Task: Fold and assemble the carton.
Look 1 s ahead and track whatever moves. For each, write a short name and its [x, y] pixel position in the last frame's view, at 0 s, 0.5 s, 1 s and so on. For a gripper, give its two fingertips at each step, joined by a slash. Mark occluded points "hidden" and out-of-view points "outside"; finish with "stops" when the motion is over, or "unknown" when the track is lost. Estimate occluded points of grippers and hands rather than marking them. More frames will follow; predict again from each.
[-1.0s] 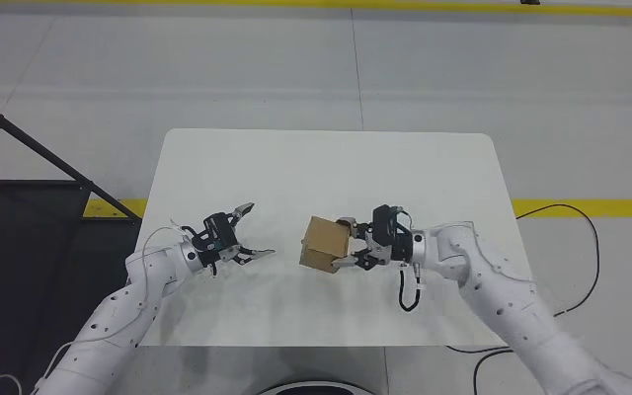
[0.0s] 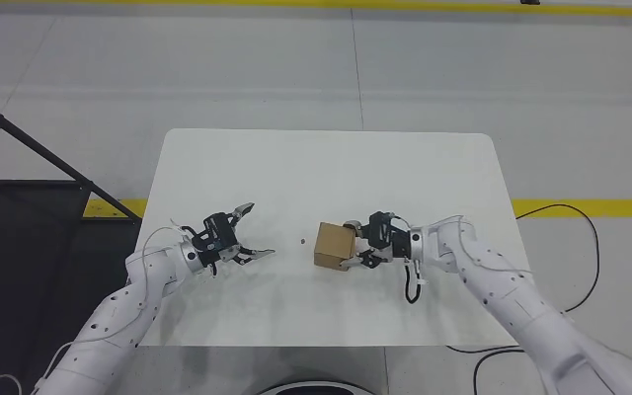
robot's left gripper: [250, 200]/[274, 255] [249, 198]/[275, 252] [211, 180]/[262, 213]
robot's right gripper: [340, 264]/[343, 226] [343, 266]/[349, 211] [381, 212]/[416, 174]

